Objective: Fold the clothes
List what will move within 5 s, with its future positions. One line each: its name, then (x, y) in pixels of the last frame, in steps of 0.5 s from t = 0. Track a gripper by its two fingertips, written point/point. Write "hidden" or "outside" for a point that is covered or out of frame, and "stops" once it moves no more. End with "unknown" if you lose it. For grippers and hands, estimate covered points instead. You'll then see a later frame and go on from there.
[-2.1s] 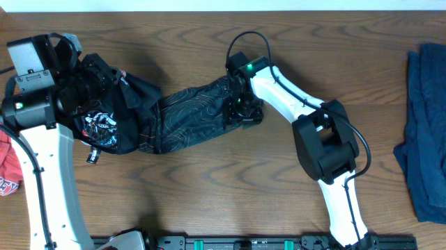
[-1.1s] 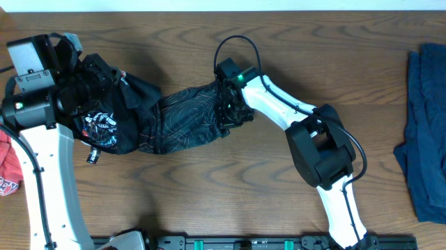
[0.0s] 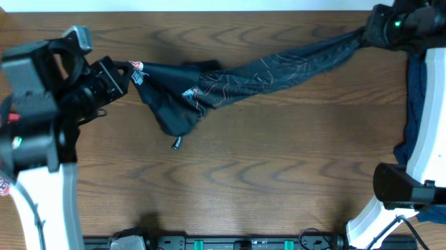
black patterned jersey: (226, 83) (272, 93) (263, 123) (260, 155) (265, 110) (268, 94) (259, 98) (260, 100) (264, 96) stops
robot's left gripper: (129, 65)/(130, 65) (101, 71)/(102, 71) (81, 88)/(82, 89) (57, 114)/(58, 115) (95, 10)/(96, 10) (137, 9)/(138, 9) (148, 24)/(148, 24) (153, 46)/(154, 45) (156, 55)/(156, 54) (156, 55)/(157, 55) (159, 58)/(160, 58)
robot's right gripper: (368, 32)/(368, 32) (434, 29)/(434, 29) outside outside (445, 29)/(445, 29) (401, 28)/(401, 28) (358, 50)/(358, 50) (364, 43)/(364, 43) (367, 26)/(367, 26) (361, 5)/(361, 5) (359, 26)/(359, 26)

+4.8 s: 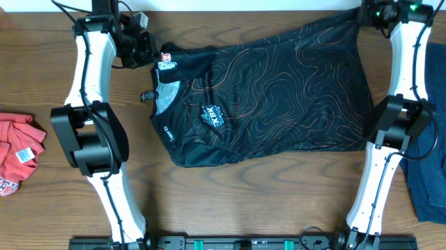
black patterned jersey: (266, 95) (262, 100) (263, 100) (263, 101) (266, 105) (269, 107) (271, 107) stops
robot's left gripper: (160, 57)/(161, 57) (160, 68)/(161, 68) (172, 84)/(173, 84) (165, 87)/(166, 87) (159, 91)/(160, 91) (166, 94)/(169, 93) (164, 88)/(166, 87) (152, 63)/(152, 63) (173, 101)/(174, 102) (180, 118)/(181, 118) (210, 149)/(210, 149)
robot's right gripper: (361, 11)/(361, 11) (357, 42)/(357, 42) (358, 59)/(358, 59) (357, 73)/(357, 73) (357, 76)/(357, 76) (374, 76)/(375, 77) (365, 68)/(388, 77) (403, 26)/(425, 33) (391, 55)/(413, 66) (348, 131)/(369, 144) (348, 152)/(378, 171)

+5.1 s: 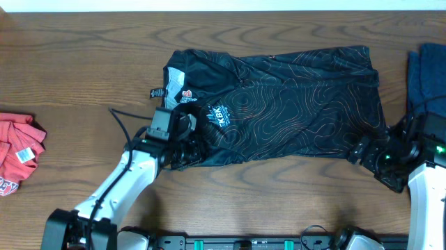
robot's left gripper: (209, 154)/(210, 154) (185, 177)/(204, 171) (166, 177)/(197, 170) (167, 175)/(197, 168) (168, 171)/(198, 164) (168, 171)/(198, 164) (169, 169)/(198, 162) (172, 167)/(199, 160) (177, 164)/(201, 154) (193, 158)/(194, 158) (193, 145)/(194, 145)
robot's right gripper: (348, 153)/(378, 173) (348, 154)/(374, 177) (352, 148)/(374, 172) (386, 156)/(398, 187) (395, 145)/(405, 172) (382, 137)/(395, 163) (374, 152)/(375, 155) (370, 153)/(370, 153) (370, 153)/(370, 153) (369, 152)/(369, 152) (367, 160)/(367, 160)

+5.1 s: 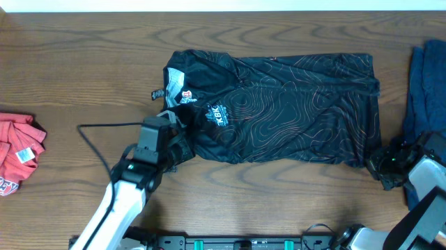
black patterned jersey: (271, 109) (271, 116) (270, 120) (267, 119) (264, 121) (265, 122) (262, 120) (258, 119) (255, 117) stops
robot's left gripper: (192, 142)/(193, 142) (182, 150)/(182, 150) (177, 149)/(177, 149) (171, 134)/(172, 133) (160, 127)/(161, 127) (166, 116)/(167, 116) (152, 104)/(153, 104) (156, 99)/(157, 98) (158, 87)/(159, 87) (164, 84)/(164, 84) (156, 83)/(157, 82)
robot's right gripper: (367, 162)/(367, 162) (376, 163)/(376, 163) (381, 160)/(381, 160) (396, 145)/(396, 145) (398, 131)/(398, 131) (376, 113)/(376, 113) (363, 89)/(363, 89) (347, 91)/(347, 91) stops

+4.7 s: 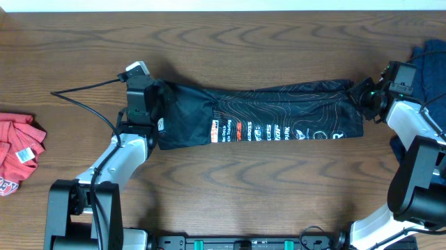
black patterned jersey: (254, 115) (256, 115) (256, 115) (255, 115) (254, 115) (253, 115) (254, 115) (259, 115) (263, 115) (264, 115) (257, 116)
robot's left gripper: (160, 82)/(161, 82) (158, 90)/(159, 89) (150, 96)/(175, 81) (153, 119)/(183, 110) (152, 134)/(183, 128) (153, 134)/(184, 128) (154, 136)/(185, 131) stops
robot's right gripper: (350, 93)/(350, 93) (345, 85)/(356, 102) (364, 66)/(383, 89) (364, 108)/(384, 132) (344, 101)/(357, 117) (341, 112)/(341, 112) (352, 113)/(352, 113) (378, 115)/(378, 115) (352, 102)/(352, 102) (347, 95)/(347, 95) (316, 102)/(316, 102)

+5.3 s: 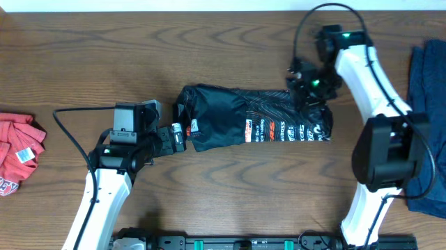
robot's left gripper: (155, 140)/(186, 134) (157, 144)/(187, 137) (157, 142)/(187, 135) (157, 142)/(187, 136) (157, 143)/(187, 136) (160, 143)/(190, 137) (160, 143)/(190, 137) (164, 133)/(192, 126) (166, 126)/(188, 116) (182, 124)/(202, 118) (195, 126)/(196, 126)
robot's right gripper: (298, 110)/(298, 110) (268, 117)/(285, 111) (266, 115)/(285, 110) (291, 118)/(310, 119) (285, 114)/(285, 114) (274, 86)/(274, 86) (262, 77)/(272, 80) (270, 76)/(294, 81) (284, 70)/(311, 69) (287, 68)/(315, 66) (288, 74)/(315, 73)

